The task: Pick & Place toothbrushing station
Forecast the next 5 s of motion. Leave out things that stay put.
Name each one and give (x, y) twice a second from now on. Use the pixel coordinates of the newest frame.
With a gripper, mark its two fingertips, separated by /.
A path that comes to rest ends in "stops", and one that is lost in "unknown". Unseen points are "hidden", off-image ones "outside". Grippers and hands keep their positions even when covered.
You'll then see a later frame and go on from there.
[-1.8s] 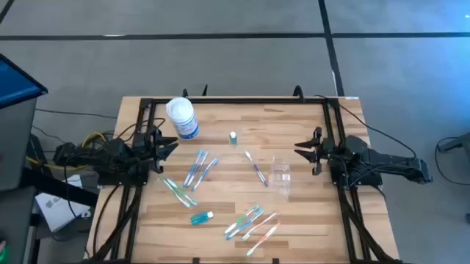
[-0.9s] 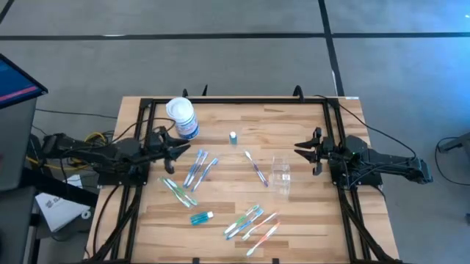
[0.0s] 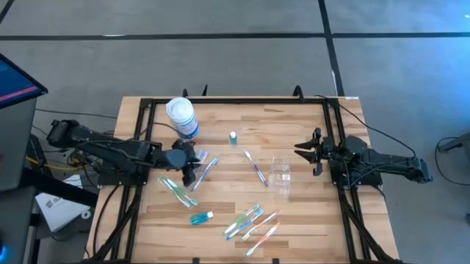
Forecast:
robot's left gripper: (199, 162)/(200, 165) (190, 169)/(192, 172) (190, 167)/(192, 170) (192, 165)/(194, 168) stops

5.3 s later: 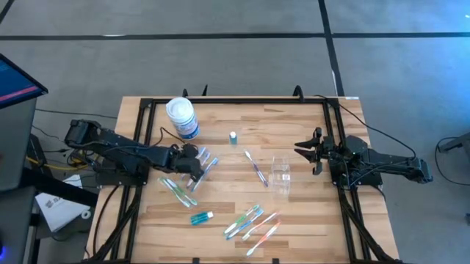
light blue toothbrush: (194, 164) (206, 157) (219, 150) (227, 149) (228, 150) (229, 150) (229, 150) (229, 150) (229, 151) (229, 151) (243, 146)
robot's left gripper: (195, 160)/(195, 160) (210, 152)/(210, 152) (222, 147)/(222, 147) (231, 145)/(231, 145) (233, 148)/(233, 148) (233, 148)/(233, 148) (233, 148)/(233, 148) (233, 148)/(233, 148) (233, 148)/(233, 148) (232, 142)/(232, 143) (232, 144)/(233, 148)
robot's right gripper: (294, 149)/(294, 144) (297, 147)/(297, 142) (295, 147)/(295, 142) (279, 142)/(279, 137) (261, 140)/(262, 135) (246, 145)/(246, 135) (239, 148)/(238, 137) (238, 147)/(237, 138) (237, 144)/(237, 142) (237, 144)/(237, 144) (245, 140)/(245, 140)

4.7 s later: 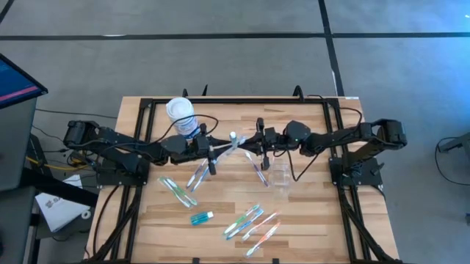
light blue toothbrush: (229, 150) (252, 143) (271, 142) (276, 146) (281, 149) (284, 152) (282, 153) (282, 153) (280, 153) (278, 152) (276, 152)
robot's left gripper: (232, 141)/(233, 144) (232, 144)/(233, 148) (232, 145)/(232, 148) (232, 145)/(232, 148) (232, 145)/(232, 148) (232, 145)/(232, 148) (232, 145)/(232, 148) (232, 145)/(232, 148) (232, 145)/(232, 148) (232, 146)/(232, 149) (225, 157)/(226, 159)
robot's right gripper: (238, 145)/(238, 144) (253, 139)/(253, 139) (271, 139)/(271, 139) (284, 141)/(284, 141) (284, 145)/(284, 145) (284, 147)/(284, 147) (282, 151)/(283, 149) (282, 151)/(284, 149) (282, 150)/(285, 144) (284, 146)/(288, 140) (286, 151)/(288, 146)

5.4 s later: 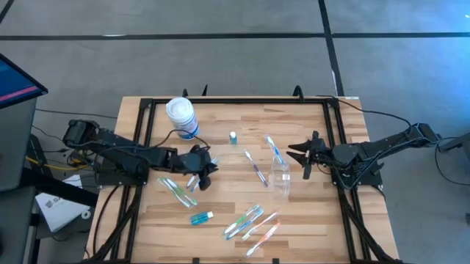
lavender toothbrush: (198, 170) (198, 170) (198, 170) (198, 170) (198, 170) (198, 170) (200, 169) (205, 165) (215, 159) (225, 154) (229, 152)
robot's left gripper: (216, 167)/(217, 169) (201, 165)/(203, 167) (196, 167)/(198, 169) (195, 164)/(198, 168) (195, 166)/(199, 171) (195, 168)/(199, 173) (199, 172)/(199, 172) (204, 166)/(204, 166) (219, 158)/(219, 158) (226, 152)/(226, 152) (233, 150)/(233, 150)
robot's right gripper: (286, 152)/(288, 147) (286, 152)/(288, 147) (286, 151)/(288, 146) (286, 151)/(288, 146) (286, 151)/(288, 146) (286, 151)/(288, 146) (286, 151)/(288, 146) (286, 151)/(288, 146) (282, 153)/(283, 148) (275, 153)/(276, 147) (261, 150)/(262, 145)

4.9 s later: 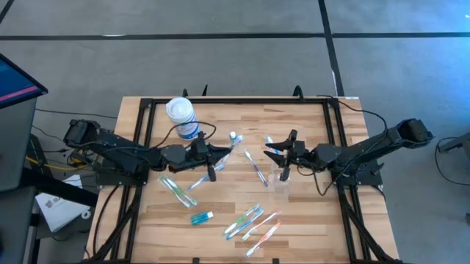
lavender toothbrush: (228, 152) (235, 152) (247, 153) (247, 152) (249, 152) (256, 151) (257, 153) (263, 151) (275, 148) (283, 148) (285, 150)
robot's left gripper: (231, 150)/(231, 150) (238, 149)/(238, 149) (248, 150)/(248, 150) (248, 149)/(248, 150) (250, 149)/(250, 149) (255, 151)/(255, 151) (255, 150)/(255, 152) (246, 147)/(247, 150) (239, 145)/(239, 148) stops
robot's right gripper: (263, 150)/(265, 145) (256, 149)/(257, 143) (255, 150)/(256, 144) (255, 148)/(256, 143) (255, 149)/(255, 143) (255, 149)/(255, 144) (255, 148)/(255, 147) (262, 143)/(262, 143) (273, 142)/(273, 141) (283, 140)/(283, 140) (284, 142)/(284, 142)

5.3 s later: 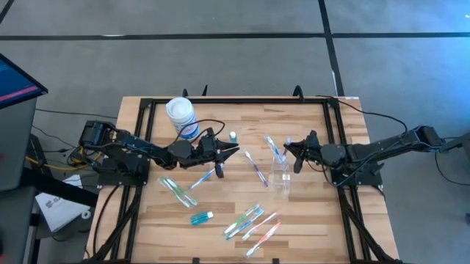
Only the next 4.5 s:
robot's left gripper: (239, 145)/(239, 148) (239, 145)/(239, 148) (239, 145)/(240, 148) (239, 145)/(240, 148) (239, 145)/(240, 148) (239, 145)/(240, 148) (239, 145)/(240, 148) (239, 147)/(240, 150) (237, 162)/(238, 164) (228, 175)/(228, 177)
robot's right gripper: (284, 144)/(284, 144) (284, 146)/(284, 145) (282, 148)/(282, 147) (282, 148)/(283, 147) (281, 148)/(283, 145) (279, 150)/(284, 142) (281, 146)/(286, 138) (285, 142)/(290, 134) (287, 152)/(290, 142) (285, 156)/(288, 146)

